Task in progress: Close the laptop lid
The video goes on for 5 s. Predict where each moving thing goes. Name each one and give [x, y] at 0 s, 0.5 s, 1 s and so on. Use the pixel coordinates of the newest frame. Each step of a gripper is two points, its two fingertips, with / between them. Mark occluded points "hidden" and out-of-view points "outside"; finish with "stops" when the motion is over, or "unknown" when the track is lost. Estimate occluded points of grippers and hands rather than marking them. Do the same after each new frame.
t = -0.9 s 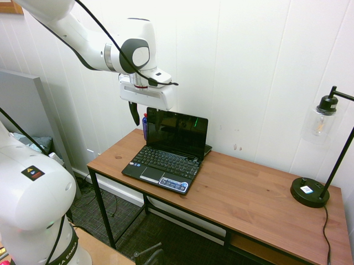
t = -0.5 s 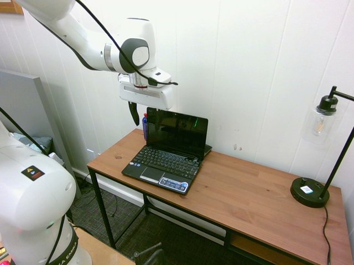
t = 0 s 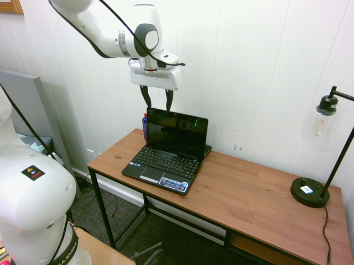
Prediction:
black laptop: [168, 151] [168, 151] [168, 151] [168, 151] [168, 151] [168, 151] [167, 151] [165, 155] [164, 159] [163, 164] [163, 168]
gripper: [168, 111]/[151, 107] [179, 104]/[163, 100] [184, 107]/[171, 104] [183, 110]/[176, 108] [180, 111]/[179, 111] [181, 114]/[181, 114] [180, 120]/[180, 120] [181, 132]/[181, 132] [178, 147]/[178, 147] [174, 161]/[174, 161] [170, 172]/[170, 172]

